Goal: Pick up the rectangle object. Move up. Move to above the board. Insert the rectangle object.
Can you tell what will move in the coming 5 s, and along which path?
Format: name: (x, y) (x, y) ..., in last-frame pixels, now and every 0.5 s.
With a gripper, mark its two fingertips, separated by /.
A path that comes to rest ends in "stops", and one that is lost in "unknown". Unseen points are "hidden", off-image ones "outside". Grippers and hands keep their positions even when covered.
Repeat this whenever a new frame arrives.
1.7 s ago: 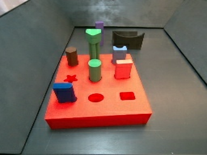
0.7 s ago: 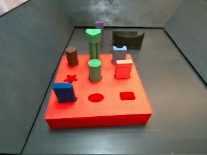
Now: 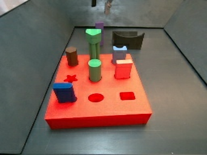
purple rectangular block: (100, 33) (100, 33) (100, 33) (100, 33) (100, 33) (99, 33) (100, 33) (100, 25) (99, 14) (99, 7) hidden
gripper: (108, 13)/(95, 8) (104, 18)/(98, 11) (103, 32)/(99, 23) (101, 33)/(99, 24) (100, 30)/(99, 26) (100, 30)/(99, 27) (100, 30)/(99, 26) (101, 25)/(100, 21) (100, 9)/(99, 6) outside outside

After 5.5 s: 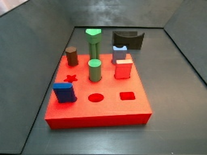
purple rectangular block: hidden hidden (101, 0) (100, 0) (100, 0) (99, 2) (100, 8) (105, 20) (106, 38) (113, 51) (130, 67)
gripper: outside outside outside outside outside outside outside (113, 6)/(98, 1) (113, 31)/(102, 23) (118, 46)/(108, 37) (134, 65)/(126, 54)

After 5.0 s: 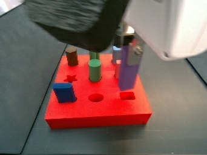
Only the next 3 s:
purple rectangular block: (130, 67) (144, 70) (137, 73) (135, 76) (131, 80) (128, 90) (125, 97)
gripper: (134, 65)/(126, 54) (148, 67)/(141, 56) (141, 71)/(135, 60) (139, 75)/(133, 64) (135, 79)/(130, 67) (131, 92)/(127, 80) (128, 101)/(124, 89)

